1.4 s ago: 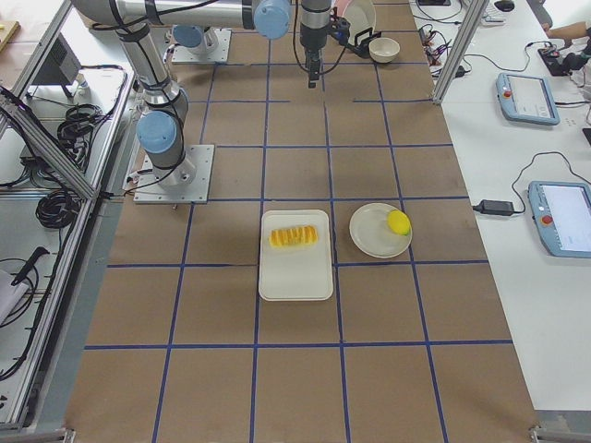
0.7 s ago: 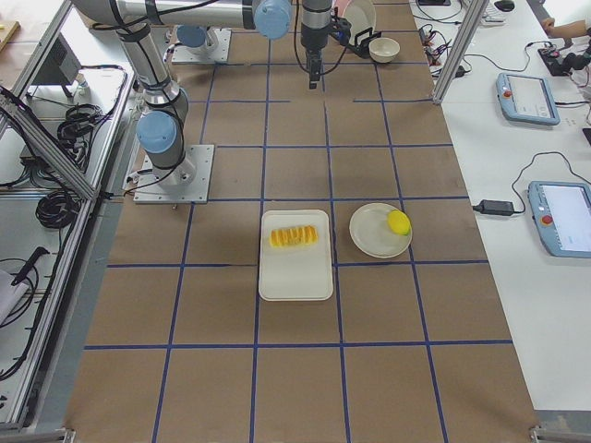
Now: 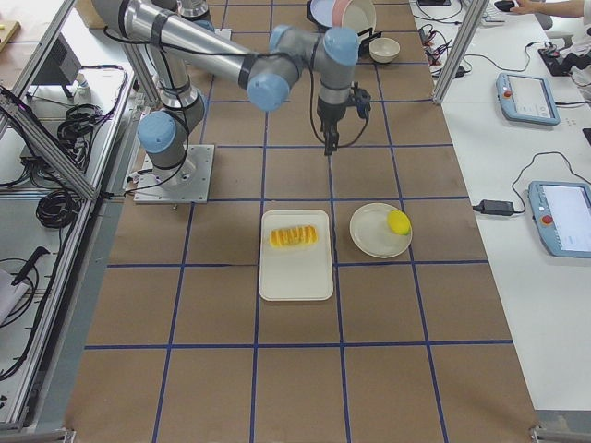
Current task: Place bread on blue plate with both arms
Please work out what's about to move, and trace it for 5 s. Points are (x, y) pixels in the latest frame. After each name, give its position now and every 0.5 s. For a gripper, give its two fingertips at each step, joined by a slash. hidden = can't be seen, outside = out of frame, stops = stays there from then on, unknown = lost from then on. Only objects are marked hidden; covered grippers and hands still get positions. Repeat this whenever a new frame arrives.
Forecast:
ridged yellow bread: (294, 236) (294, 236) (294, 236) (293, 236) (290, 235) (311, 213) (325, 176) (323, 104) (307, 66) (302, 66) (298, 66)
robot's left gripper: outside outside outside outside outside outside outside/(341, 4) (340, 2)/(338, 6) (338, 5)/(338, 5) outside outside
robot's right gripper: (324, 128)/(327, 150) (318, 207)/(320, 232) (306, 220)/(305, 245) (300, 221)/(299, 245) (294, 232)/(294, 242) (303, 231)/(303, 234) (340, 173)/(341, 176) (333, 103)/(334, 105) (311, 64)/(311, 66) (308, 59)/(308, 60) (304, 65)/(304, 67)

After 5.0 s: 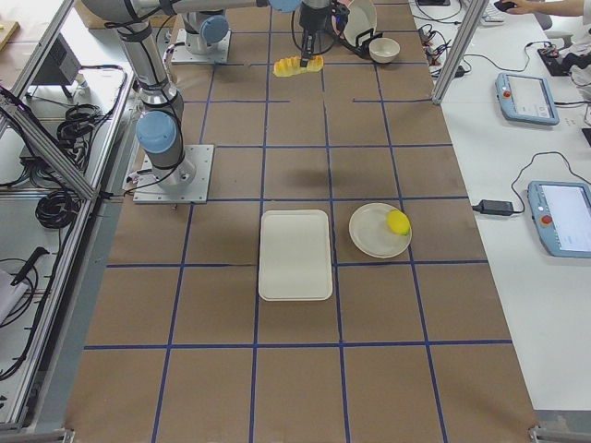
ridged yellow bread: (298, 66) (299, 67) (300, 68) (300, 68) (300, 68) (300, 69) (297, 73) (295, 78) (296, 78) (298, 78) (299, 85)
blue plate: hidden hidden hidden (309, 44) (305, 70) (302, 93) stops
robot's left gripper: outside outside outside (310, 29)/(311, 30) (307, 42)/(307, 43) (305, 36)/(309, 44) (324, 4)/(324, 14) outside outside outside outside
robot's right gripper: (304, 65)/(304, 67) (300, 68)/(300, 69) (303, 67)/(303, 69) (306, 67)/(306, 69) (306, 67)/(306, 69) (305, 68)/(305, 69) (301, 72)/(301, 74) (299, 78)/(299, 80) (302, 76)/(302, 77) (301, 78)/(302, 80) (302, 83)/(303, 85)

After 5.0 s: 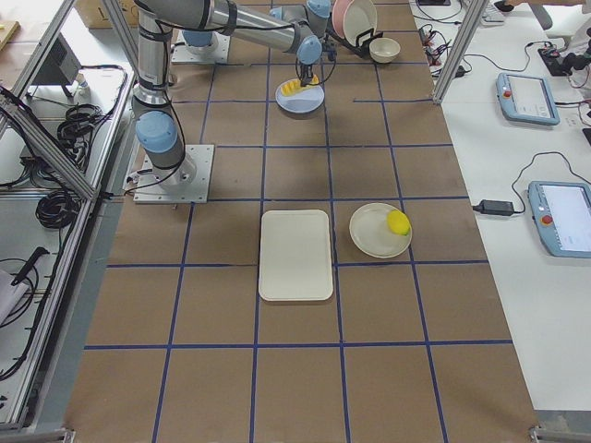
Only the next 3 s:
ridged yellow bread: (299, 85) (300, 89) (302, 94) stops
robot's left gripper: outside outside outside outside outside outside/(317, 3) outside
robot's right gripper: (302, 83)/(303, 85) (300, 76)/(303, 90) (316, 70)/(321, 86) (325, 72)/(329, 90) (311, 67)/(313, 85) (301, 56)/(301, 74) (299, 56)/(300, 74)

